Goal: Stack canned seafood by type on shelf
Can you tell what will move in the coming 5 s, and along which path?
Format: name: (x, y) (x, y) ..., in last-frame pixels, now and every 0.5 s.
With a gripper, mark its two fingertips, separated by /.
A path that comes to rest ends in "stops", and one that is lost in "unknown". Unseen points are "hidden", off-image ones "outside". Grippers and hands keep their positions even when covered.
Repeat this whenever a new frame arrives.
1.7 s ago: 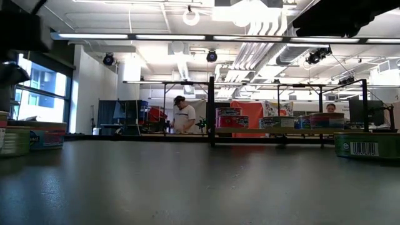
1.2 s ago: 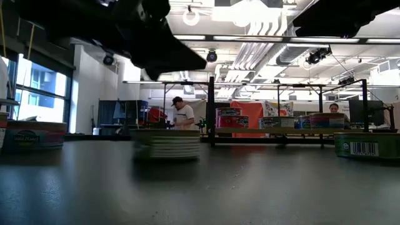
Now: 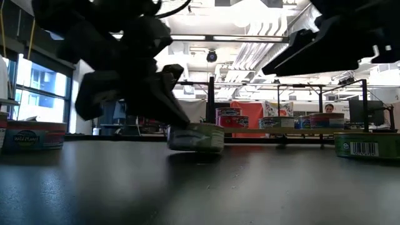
green seafood can: (196, 138) (206, 128) (216, 118) (258, 103) (283, 78) (271, 95) (273, 109) (274, 111) (275, 112) stops
left gripper: (185, 128)/(189, 123) (199, 113)/(203, 109) (213, 99)/(217, 96) (196, 114)/(198, 111) (201, 104)/(203, 101) (208, 93)/(210, 89) stops
right gripper: (265, 74)/(262, 69) (243, 94)/(243, 79) (221, 115)/(224, 89) (253, 107)/(254, 83) (280, 81)/(279, 65) (285, 98)/(266, 95) (290, 113)/(264, 108) (280, 113)/(269, 104) (276, 113)/(274, 101) (277, 112)/(278, 99) (278, 111)/(279, 99)

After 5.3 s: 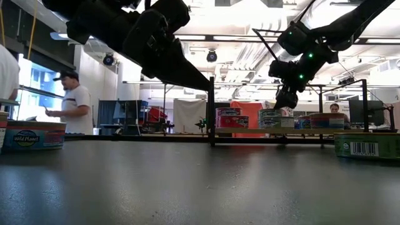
blue Wild Planet tuna can: (34, 136) (34, 136) (34, 136) (34, 136) (34, 136) (34, 136) (34, 136) (34, 136) (34, 136) (34, 136) (72, 137)
green seafood can: (371, 146) (371, 146) (371, 146) (371, 146) (371, 146) (371, 146) (371, 146) (332, 145) (292, 145) (268, 145) (268, 145)
left gripper: (209, 91)/(211, 87) (208, 89)/(210, 86) (207, 88)/(209, 84) (206, 87)/(209, 83) (206, 85)/(208, 81) (206, 83)/(208, 79) (207, 81)/(209, 77) (190, 81)/(192, 77) (173, 80)/(175, 76) (115, 95)/(118, 93) (85, 105)/(89, 103)
right gripper: (275, 109)/(277, 99) (273, 95)/(273, 87) (271, 81)/(270, 76) (269, 72)/(267, 69) outside outside outside outside outside (287, 88)/(283, 85) (281, 91)/(278, 87)

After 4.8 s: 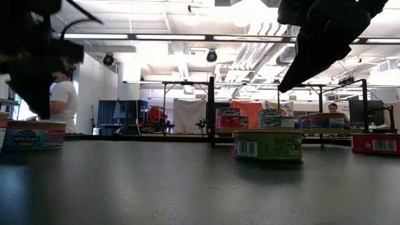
blue Wild Planet tuna can: (34, 136) (129, 138) (136, 139) (159, 134) (179, 128) (178, 133) (172, 139) (175, 139) (176, 133) (160, 121) (141, 126)
blue can with white text panel: (1, 130) (1, 130) (1, 130) (3, 137) stops
left gripper: (44, 119)/(48, 117) (147, 83)/(149, 80) (107, 129)/(125, 121) (146, 121)/(155, 116) (176, 109)/(180, 105) (191, 95)/(194, 92) (172, 104)/(178, 100) (162, 120)/(168, 115) (169, 119)/(174, 114) (168, 86)/(171, 82) (149, 73)/(152, 69)
right gripper: (283, 92)/(279, 89) (278, 89)/(275, 86) (256, 72)/(253, 69) (231, 89)/(219, 78) (208, 114)/(196, 91) (198, 126)/(189, 99) (201, 114)/(194, 93) (204, 103)/(196, 87) (203, 100)/(193, 84) (196, 102)/(186, 81) (184, 102)/(179, 85)

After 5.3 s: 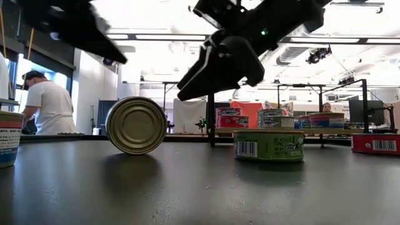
blue Wild Planet tuna can: (136, 126) (138, 126) (147, 126) (159, 126) (174, 105) (224, 74) (273, 69) (302, 85) (309, 100) stops
left gripper: (124, 63)/(127, 60) (82, 99)/(87, 95) (108, 120)/(112, 115) (126, 121)/(130, 117) (113, 111)/(116, 106) (119, 107)/(122, 103) (128, 106)/(131, 103) (132, 106)/(134, 103) stops
right gripper: (179, 97)/(178, 87) (164, 96)/(160, 91) (159, 107)/(161, 100) (155, 120)/(164, 110) (167, 102)/(176, 93) (219, 70)/(226, 64) (270, 72)/(276, 63) (298, 94)/(305, 85) (303, 111)/(312, 104) (303, 112)/(312, 106) (304, 114)/(312, 107)

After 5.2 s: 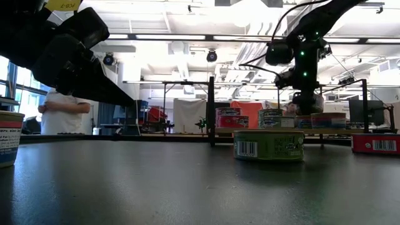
left gripper: (132, 106)/(135, 103) (132, 106)/(135, 103) (133, 106)/(136, 103) (131, 90)/(134, 86) (128, 79)/(131, 74) (132, 65)/(135, 60) (137, 52)/(140, 46) outside (61, 91)/(65, 88) (119, 97)/(123, 92) (165, 101)/(170, 95)
right gripper: (304, 114)/(312, 108) (305, 115)/(309, 109) (301, 108)/(304, 103) (273, 74)/(276, 70) (267, 51)/(265, 47) (309, 66)/(306, 63) (350, 81)/(348, 79) (323, 92)/(319, 88) (319, 92)/(312, 88) (364, 117)/(357, 112) (391, 132)/(383, 127)

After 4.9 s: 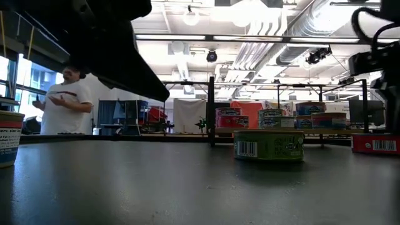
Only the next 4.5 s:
red seafood can: (380, 144) (346, 143) (332, 143) (312, 138) (281, 129) hidden hidden hidden hidden hidden
left gripper: (164, 101)/(169, 95) (169, 101)/(174, 95) (172, 99)/(177, 93) (189, 95)/(193, 87) (216, 89)/(219, 79) (231, 100)/(233, 88) (244, 116)/(243, 102) (254, 128)/(254, 115) (250, 136)/(256, 130) (255, 137)/(262, 134)
right gripper: (399, 136)/(392, 132) (353, 113)/(348, 110) (353, 130)/(341, 120) (336, 137)/(325, 125) (292, 123)/(290, 116) (293, 120)/(288, 115) (304, 119)/(293, 115) (315, 119)/(298, 116) (326, 117)/(306, 114) (325, 113)/(304, 110)

